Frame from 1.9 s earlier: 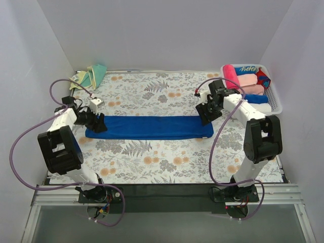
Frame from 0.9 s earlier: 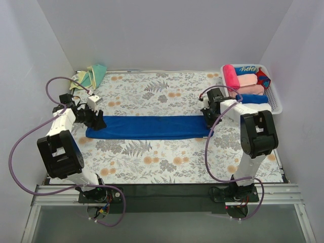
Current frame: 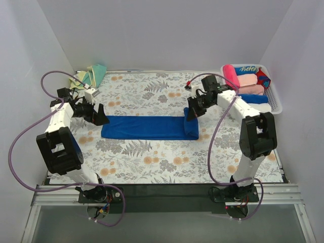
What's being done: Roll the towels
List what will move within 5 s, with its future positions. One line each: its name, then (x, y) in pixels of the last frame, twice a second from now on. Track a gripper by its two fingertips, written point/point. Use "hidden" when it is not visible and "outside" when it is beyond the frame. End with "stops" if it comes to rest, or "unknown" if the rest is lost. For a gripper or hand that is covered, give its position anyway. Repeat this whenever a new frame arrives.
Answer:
robot's left gripper: (99, 115)/(110, 121) (98, 115)/(110, 119) (97, 117)/(109, 121) (98, 120)/(110, 124) (112, 123)/(113, 123) (119, 122)/(120, 123) (141, 101)/(145, 103) (138, 102)/(142, 105) (143, 105)/(145, 106) (137, 96)/(144, 103) (152, 140)/(151, 151)
robot's right gripper: (187, 120)/(187, 119) (167, 124)/(167, 124) (160, 123)/(161, 123) (154, 122)/(161, 120) (175, 117)/(177, 116) (179, 134)/(180, 133) (159, 153)/(163, 150) (168, 142)/(171, 140) (165, 153)/(167, 152) (166, 140)/(171, 136) (181, 124)/(188, 120)

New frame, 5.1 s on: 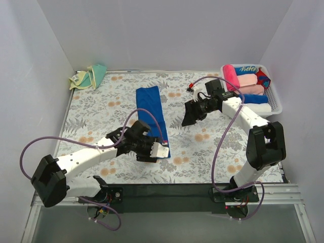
long blue towel: (152, 123) (152, 123) (153, 126) (154, 132) (154, 128) (154, 127) (154, 127) (154, 127) (154, 127) (154, 129) (153, 132)
robot's left gripper: (154, 147)/(152, 158) (157, 153)/(155, 162) (156, 160)/(156, 162) (160, 152)/(160, 154) (155, 138)/(155, 139) (152, 129)/(152, 135) (150, 135)/(150, 137) (143, 143)/(143, 150) (154, 144)/(151, 158) (154, 150)/(153, 156) (155, 158)/(154, 160)
robot's right gripper: (182, 124)/(189, 121) (186, 124)/(193, 120) (189, 122)/(196, 119) (188, 122)/(195, 119) (187, 123)/(194, 119) (186, 123)/(191, 120) (168, 127)/(170, 125) (160, 142)/(161, 141) (160, 142)/(162, 141) (160, 143)/(162, 142) (165, 137)/(169, 134)

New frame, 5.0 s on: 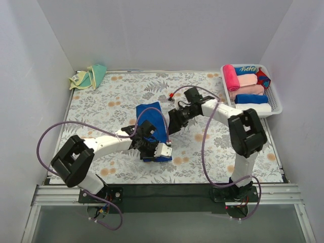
robot's left gripper: (154, 158)/(154, 160) (153, 153)/(153, 154) (152, 152)/(152, 152) (152, 151)/(152, 152) (144, 134)/(144, 138) (140, 143)/(140, 154) (156, 148)/(154, 158) (155, 152)/(155, 155) (156, 149)/(155, 152) (156, 148)/(156, 149) (156, 147)/(155, 148)
robot's right gripper: (167, 134)/(171, 130) (176, 133)/(180, 122) (161, 156)/(161, 143) (157, 153)/(157, 152) (161, 155)/(161, 154) (158, 155)/(159, 155) (158, 154)/(158, 154) (159, 154)/(159, 154) (174, 131)/(177, 129) (172, 140)/(175, 130) (161, 153)/(161, 142)

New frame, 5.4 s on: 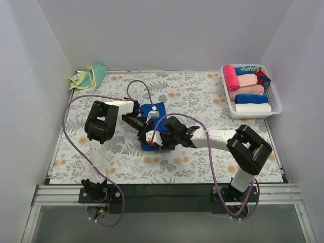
long blue towel: (155, 127) (157, 133) (158, 134) (158, 134) (159, 134) (160, 136) (160, 137) (160, 138) (160, 141) stops
robot's left gripper: (155, 144)/(154, 146) (136, 130)/(137, 136) (145, 144)/(144, 157) (154, 148)/(151, 156) (156, 151)/(155, 155) (157, 152)/(156, 154) (158, 151)/(157, 152) (158, 150)/(157, 151) (137, 124)/(139, 135) (123, 104)/(130, 125) (154, 145)/(149, 161)
robot's right gripper: (160, 148)/(160, 147) (161, 154)/(161, 153) (159, 154)/(159, 153) (159, 153)/(159, 153) (164, 146)/(166, 145) (180, 133)/(183, 127) (167, 152)/(168, 139) (164, 152)/(164, 150) (164, 157)/(164, 155) (162, 157)/(162, 156) (162, 155)/(162, 155)

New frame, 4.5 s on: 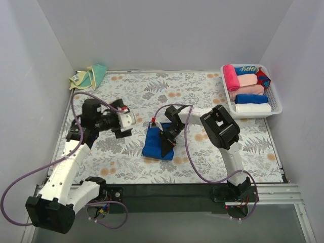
long blue towel: (159, 141) (160, 141) (161, 142) (161, 142) (160, 143) (160, 145) (159, 146) (158, 151) (156, 152) stops
robot's left gripper: (127, 107)/(133, 128) (155, 145)/(150, 161) (158, 148)/(155, 156) (158, 154)/(156, 158) (158, 158)/(157, 161) (157, 154)/(157, 156) (156, 154)/(156, 155) (153, 141)/(151, 146) (133, 129)/(134, 138) (142, 149)/(139, 164) (156, 154)/(151, 167)
robot's right gripper: (162, 157)/(162, 156) (162, 155)/(162, 155) (162, 155)/(162, 155) (164, 150)/(166, 149) (181, 120)/(186, 111) (175, 148)/(177, 136) (165, 160)/(164, 150) (164, 159)/(164, 157) (162, 162)/(162, 161) (160, 161)/(160, 161) (160, 159)/(161, 160)

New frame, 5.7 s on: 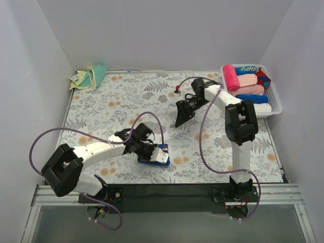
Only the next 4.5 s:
robot's left gripper: (154, 158)/(153, 162) (154, 151)/(153, 153) (153, 150)/(153, 150) (153, 149)/(152, 150) (131, 123)/(132, 133) (141, 139)/(140, 155) (149, 143)/(148, 154) (151, 147)/(150, 153) (154, 149)/(153, 153) (153, 153)/(152, 155)
robot's right gripper: (175, 127)/(178, 125) (178, 131)/(182, 124) (158, 152)/(158, 139) (156, 152)/(156, 150) (157, 151)/(157, 149) (157, 149)/(157, 148) (157, 150)/(157, 150) (171, 145)/(173, 139) (174, 147)/(175, 138) (164, 159)/(165, 145)

